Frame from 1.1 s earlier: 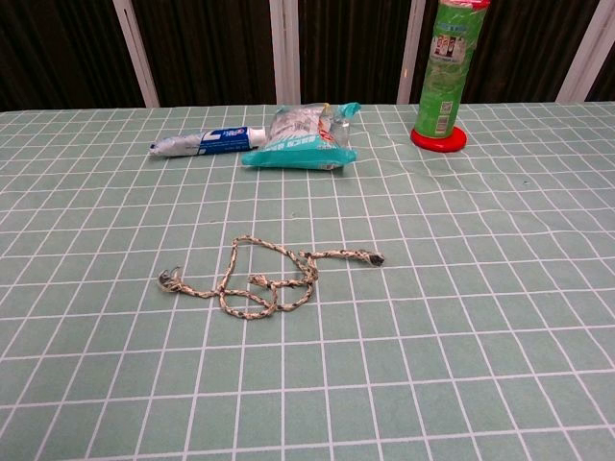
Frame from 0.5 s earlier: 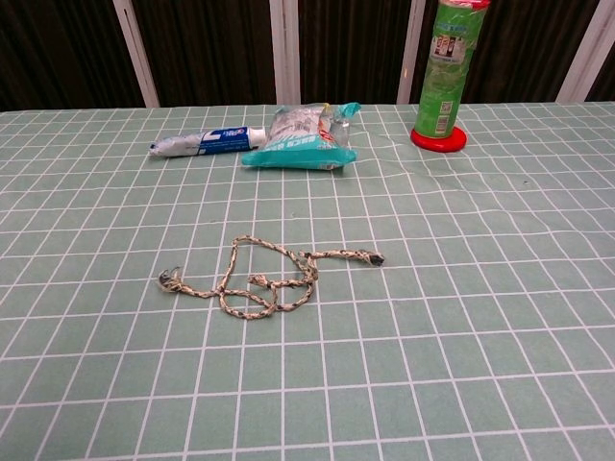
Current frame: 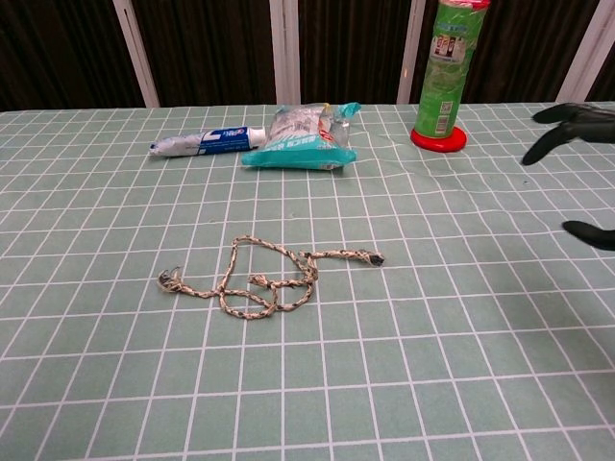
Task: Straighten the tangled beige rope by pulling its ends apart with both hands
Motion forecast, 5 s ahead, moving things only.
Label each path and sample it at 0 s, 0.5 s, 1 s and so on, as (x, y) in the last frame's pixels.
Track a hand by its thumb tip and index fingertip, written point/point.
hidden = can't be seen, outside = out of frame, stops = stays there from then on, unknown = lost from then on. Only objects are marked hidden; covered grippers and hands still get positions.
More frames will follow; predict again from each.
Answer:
beige braided rope: (270, 278) (270, 278) (270, 278) (270, 278) (270, 278) (271, 276) (275, 273) (283, 271) (290, 269) (296, 267) (302, 263)
left robot hand: outside outside outside outside outside outside outside (72, 253)/(95, 208) (155, 290)/(167, 264) (178, 296)/(186, 278) (179, 285)/(184, 277)
right robot hand: (565, 226)/(525, 162) (407, 244)/(389, 204) (379, 257)/(369, 234) (361, 268)/(355, 248) (350, 266)/(347, 251) (354, 257)/(354, 249) (366, 240)/(366, 231) (388, 230)/(388, 222) (406, 222)/(406, 212) (415, 219)/(415, 210) (427, 214)/(427, 206)

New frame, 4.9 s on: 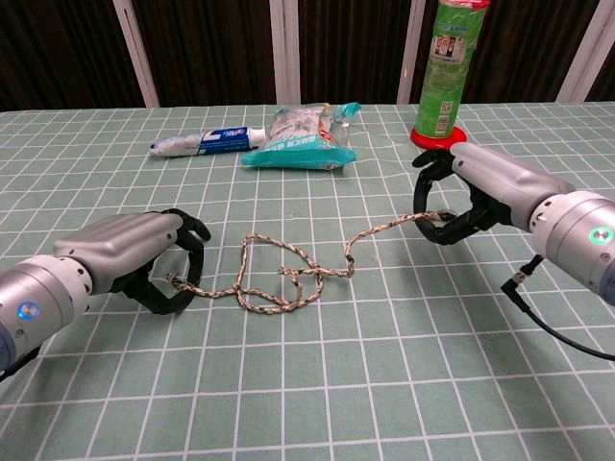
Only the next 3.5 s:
beige braided rope: (301, 266) (306, 252) (309, 238) (307, 249) (307, 250) (307, 240) (305, 256) (296, 278)
left robot hand: (187, 293)/(192, 285) (147, 253)/(150, 245) (20, 208)/(22, 200) outside outside outside outside outside
right robot hand: (419, 220)/(419, 211) (461, 192)/(460, 183) (576, 173)/(575, 164) outside outside outside outside outside

